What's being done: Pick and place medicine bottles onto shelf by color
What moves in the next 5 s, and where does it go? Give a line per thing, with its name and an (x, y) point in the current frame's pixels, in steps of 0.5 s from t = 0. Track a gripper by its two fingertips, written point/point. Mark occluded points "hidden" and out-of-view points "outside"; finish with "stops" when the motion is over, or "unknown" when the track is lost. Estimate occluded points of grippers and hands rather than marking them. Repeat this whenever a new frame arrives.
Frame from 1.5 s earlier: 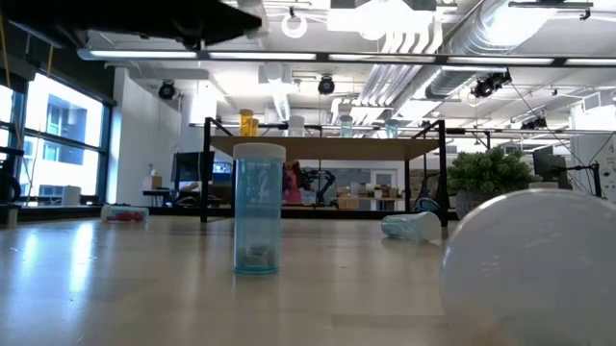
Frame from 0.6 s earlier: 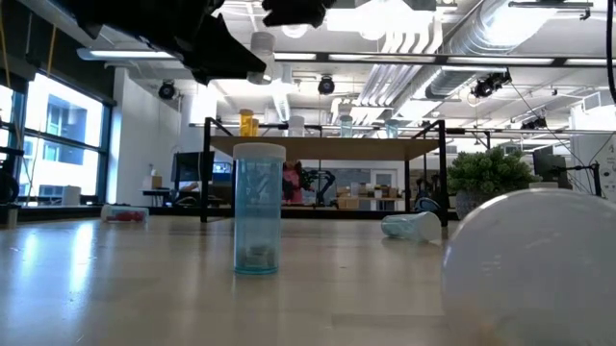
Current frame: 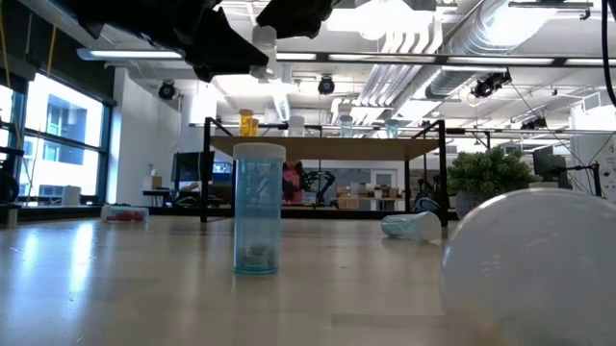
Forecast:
clear pill bottle with white cap: (264, 52) (265, 48) (266, 45) (270, 31) hidden (319, 66) (309, 84) (298, 92) (294, 101) (294, 123) (294, 124)
robot's left gripper: (266, 69)/(268, 63) (269, 62)/(270, 56) (269, 60)/(271, 53) (268, 63)/(272, 52) (267, 63)/(272, 53) (267, 63)/(272, 53) (264, 60)/(268, 52) (255, 60)/(260, 53) stops
robot's right gripper: (259, 22)/(261, 37) (261, 25)/(263, 38) (262, 28)/(263, 37) (265, 29)/(266, 36) outside (315, 21)/(316, 29) (306, 87)/(310, 93) (295, 76)/(301, 83) (290, 97)/(296, 102) (288, 118)/(293, 121) (289, 119)/(294, 122)

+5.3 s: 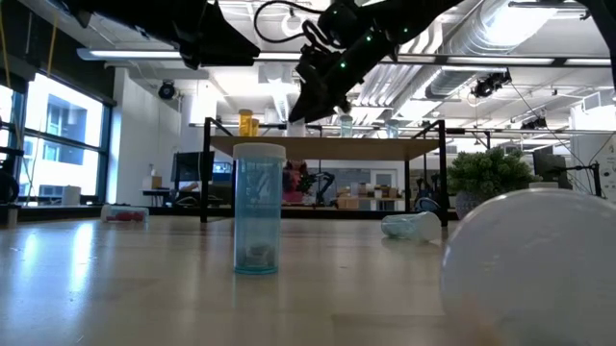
robot's left gripper: (254, 62)/(260, 55) (254, 62)/(260, 55) (254, 62)/(260, 55) (257, 59)/(259, 49) (255, 63)/(256, 54) (255, 64)/(256, 54) (254, 65)/(257, 53) (254, 65)/(257, 53) (254, 65)/(257, 53) (250, 74)/(253, 61) (252, 84)/(255, 72)
robot's right gripper: (290, 121)/(298, 124) (291, 116)/(299, 120) (301, 84)/(309, 91) (336, 83)/(337, 93) (381, 96)/(379, 102) (443, 96)/(440, 104) (466, 90)/(462, 102) (563, 54)/(539, 84) outside outside outside

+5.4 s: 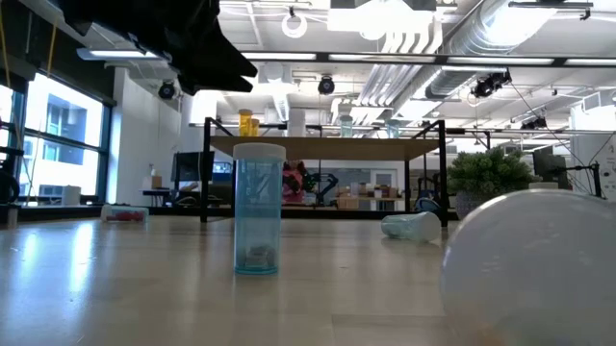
light blue pill bottle with white cap: hidden hidden hidden hidden hidden hidden (408, 50) hidden hidden (314, 8) (311, 3)
robot's left gripper: (253, 88)/(257, 75) (253, 88)/(257, 75) (253, 88)/(257, 75) (253, 88)/(257, 75) (253, 88)/(257, 75) (253, 87)/(257, 73) (256, 82)/(259, 67) (272, 58)/(272, 41) (307, 14)/outside (312, 8)/outside outside
robot's right gripper: outside outside outside outside outside (491, 126)/(480, 124) (369, 27)/(371, 30) outside outside/(326, 2) (307, 7)/(309, 16) outside/(306, 7)

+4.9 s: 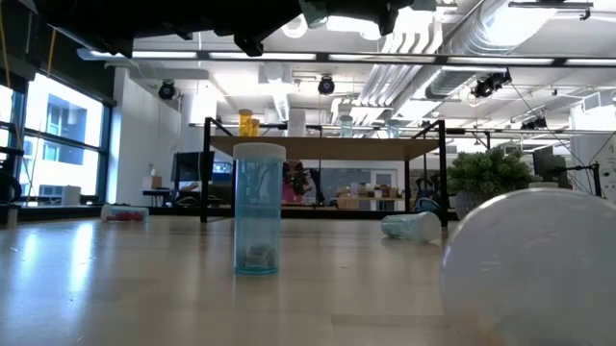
light blue pill bottle with white cap: (311, 3) (311, 4) (311, 2) (310, 2) (309, 1) (309, 2) (309, 15) (306, 52) (302, 83) (302, 84) (304, 79)
robot's left gripper: outside outside outside outside outside outside (311, 4)/outside (309, 48)/(311, 42) (304, 90)/(305, 85) (304, 88)/(305, 82) (308, 71)/(308, 65)
robot's right gripper: outside/(306, 7) outside/(305, 8) outside/(305, 7) outside/(304, 7) outside/(303, 3) outside/(303, 0) (305, 8)/(310, 22) outside outside (302, 32)/(299, 46) (298, 41)/(296, 53)

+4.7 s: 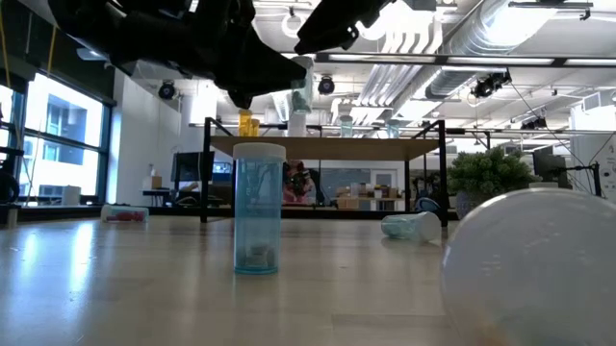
light blue pill bottle with white cap: (302, 85) (305, 76) (308, 67) (308, 67) (312, 58) (338, 16) (381, 1) (367, 64) (349, 115) (349, 120) (349, 123)
robot's left gripper: (306, 82)/(306, 77) (311, 60)/(311, 54) (312, 55)/(313, 49) (311, 60)/(312, 55) (310, 67)/(312, 58) (305, 61)/(309, 50) (303, 55)/(306, 43) (298, 38)/(298, 23) stops
robot's right gripper: (300, 39)/(297, 52) (298, 40)/(297, 53) (300, 40)/(300, 55) (302, 47)/(302, 54) (303, 46)/(303, 53) outside outside (362, 49)/(366, 53) (346, 99)/(351, 103) (340, 108)/(345, 111) (343, 112)/(348, 114)

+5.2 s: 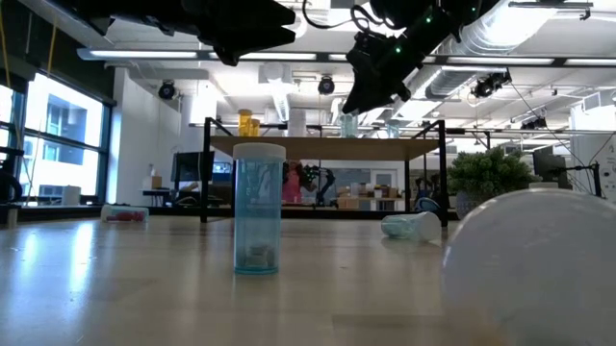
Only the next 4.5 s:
robot's left gripper: (296, 36)/(296, 21) (296, 36)/(296, 21) (296, 36)/(296, 21) (281, 50)/(283, 36) (262, 73)/(263, 60) (248, 99)/(248, 87) (221, 100)/(205, 81) (205, 154)/(179, 139) (221, 228)/(194, 223) (257, 248)/(230, 247)
robot's right gripper: (344, 112)/(351, 115) (341, 109)/(349, 113) (338, 96)/(346, 100) (363, 90)/(369, 94) (407, 107)/(408, 113) (406, 122)/(403, 130) (389, 92)/(387, 101) (378, 80)/(379, 90) stops

